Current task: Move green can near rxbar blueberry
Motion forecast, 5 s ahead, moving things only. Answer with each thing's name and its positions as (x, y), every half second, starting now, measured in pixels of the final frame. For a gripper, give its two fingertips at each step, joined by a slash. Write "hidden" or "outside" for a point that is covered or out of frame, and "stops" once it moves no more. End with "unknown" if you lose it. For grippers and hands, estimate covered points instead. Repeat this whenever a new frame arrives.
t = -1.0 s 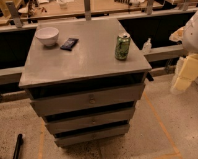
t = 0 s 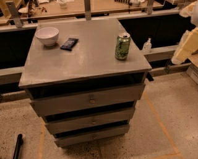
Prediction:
green soda can: (123, 47) (123, 47) (123, 47) (123, 47) (122, 46) (122, 46) (121, 45) (112, 39) (103, 31) (94, 33) (90, 35)
robot gripper with yellow fingers: (175, 61)/(181, 13) (162, 46)/(176, 7) (140, 46)/(156, 17) (125, 52)/(137, 28) (120, 52)/(128, 33) (119, 49)/(124, 36) (118, 48)/(123, 36) (109, 42)/(115, 29) (100, 34)/(106, 22) (91, 36)/(97, 25) (87, 38)/(93, 29)

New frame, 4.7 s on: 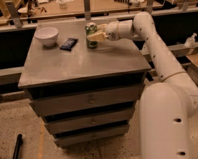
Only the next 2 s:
green soda can: (92, 35) (90, 35) (86, 36) (84, 37) (84, 37)
robot gripper with yellow fingers: (88, 38)/(94, 28) (87, 39)/(92, 29) (83, 42)/(89, 29) (80, 44)/(88, 25) (80, 39)/(93, 16)

